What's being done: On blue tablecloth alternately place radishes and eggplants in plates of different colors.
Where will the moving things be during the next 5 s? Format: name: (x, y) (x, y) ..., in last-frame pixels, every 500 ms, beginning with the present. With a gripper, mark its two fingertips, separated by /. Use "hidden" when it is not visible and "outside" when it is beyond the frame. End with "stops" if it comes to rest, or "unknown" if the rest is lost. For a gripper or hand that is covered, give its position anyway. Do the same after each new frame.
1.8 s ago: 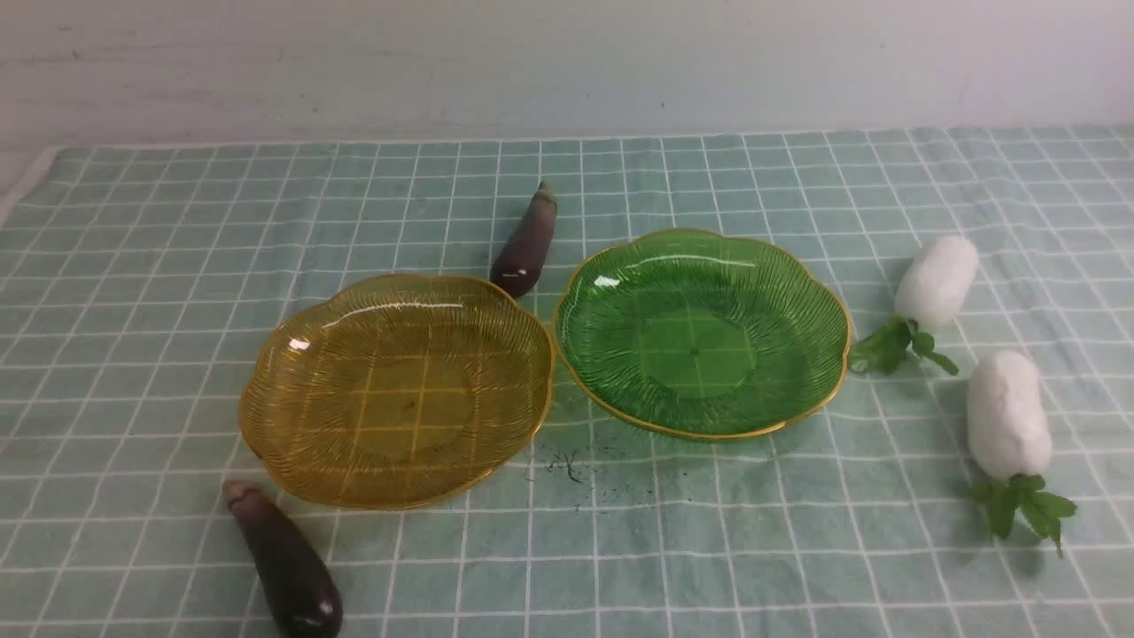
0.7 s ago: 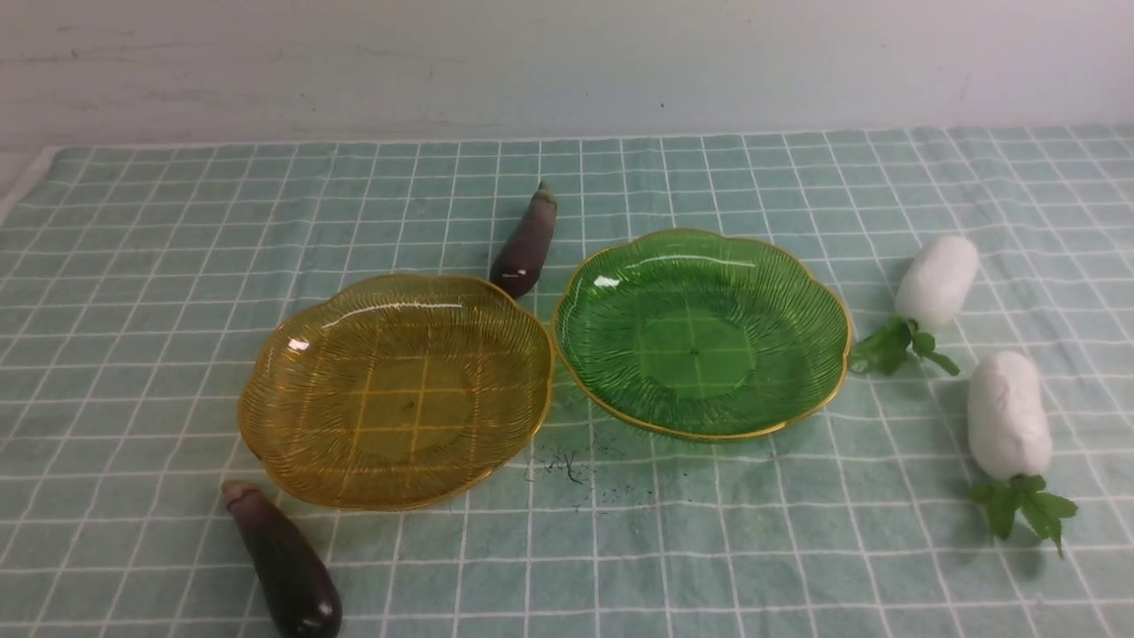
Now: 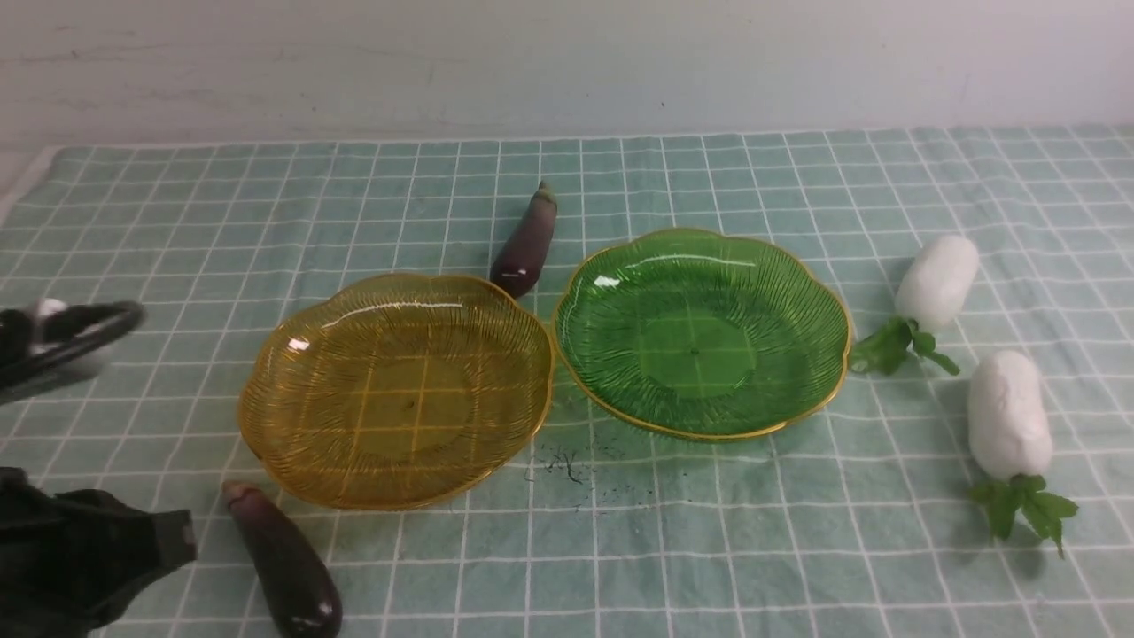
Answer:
dark purple eggplant: (287, 562) (287, 562) (287, 562) (276, 565) (271, 395) (304, 331) (383, 396) (407, 408) (347, 407) (342, 403) (338, 401)
white radish with leaves: (1012, 436) (1012, 436) (1012, 436) (1012, 436) (1012, 436) (1012, 436) (1012, 436) (1015, 440) (898, 281) (802, 288) (714, 311)
robot's left gripper: (181, 547)/(181, 547) (240, 533)/(241, 533) (232, 582)/(316, 554) (257, 610)/(324, 588) (176, 519)/(237, 512) (330, 345)/(375, 358) (327, 400)/(398, 422) (395, 178)/(454, 185) (468, 195)/(515, 199) (522, 236)/(570, 249) (522, 254)/(566, 267)
robot's right gripper: outside outside (1115, 482)/(1116, 482) (1110, 461)/(1110, 461) (1117, 444)/(1118, 444) outside (1008, 354)/(1068, 367) (972, 434)/(1033, 448) (872, 242)/(926, 255) (758, 278)/(803, 293) (760, 279)/(832, 294)

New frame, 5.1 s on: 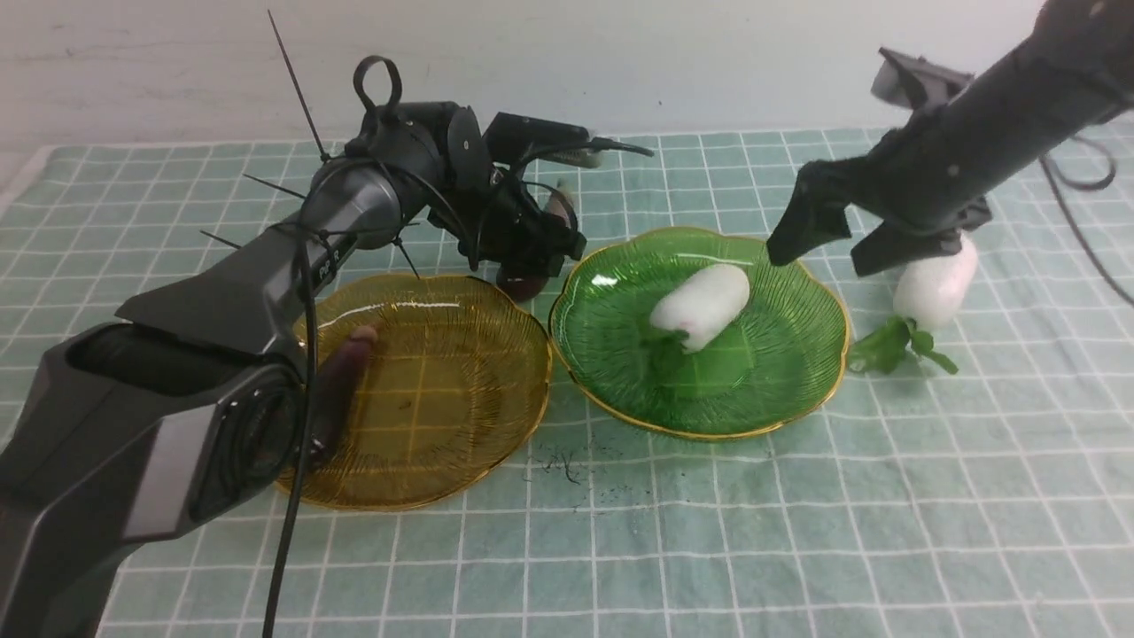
purple eggplant with green stem: (537, 245) (491, 57) (429, 213) (432, 291) (435, 369) (436, 401) stops
white radish with leaves: (696, 314) (689, 323) (695, 351) stops
white radish with leaves: (928, 298) (928, 298) (928, 298) (935, 298) (942, 298) (947, 138) (796, 207) (731, 289) (718, 306) stops
robot's left gripper: (526, 260)/(561, 269) (494, 74)/(538, 85) (412, 213)/(461, 222) (392, 403)/(437, 414) (362, 394)/(447, 411) (329, 175)/(330, 175) (248, 266)/(248, 266) (238, 267)/(238, 267) (242, 265)/(242, 265) (187, 250)/(187, 250) (110, 357)/(110, 357)
robot's right gripper: (772, 260)/(846, 270) (989, 85)/(1069, 72) outside (991, 238)/(1054, 266) (910, 263)/(975, 299) (929, 90)/(973, 112) (722, 226)/(764, 216) (695, 246)/(751, 234) (830, 78)/(865, 73) outside outside

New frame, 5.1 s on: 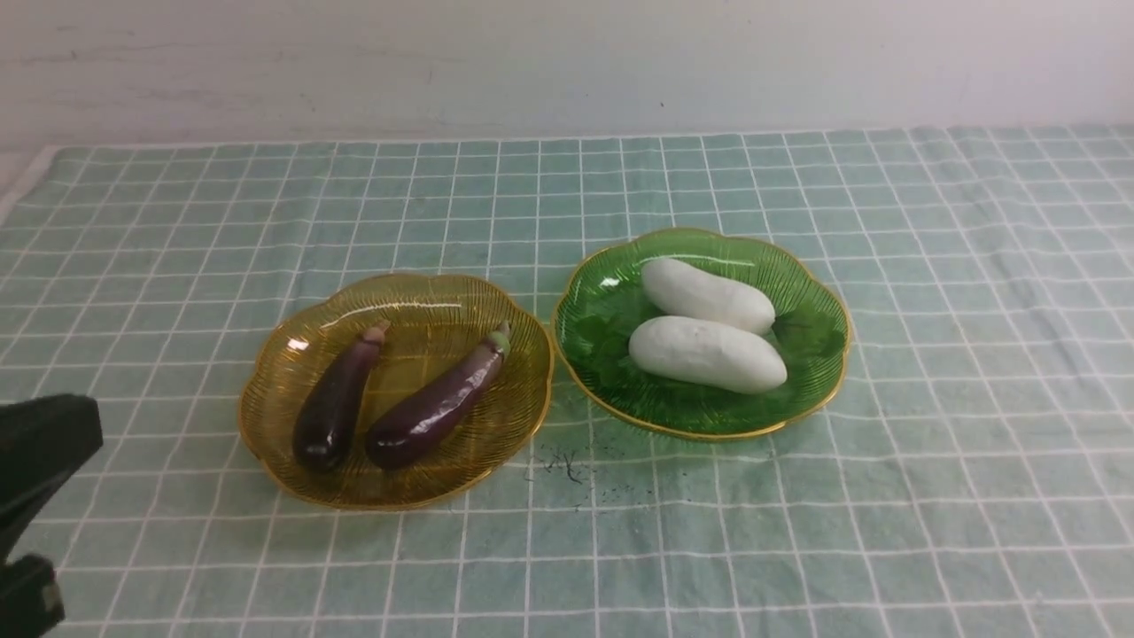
robot's left gripper: (94, 407)/(94, 407) outside outside outside outside stops

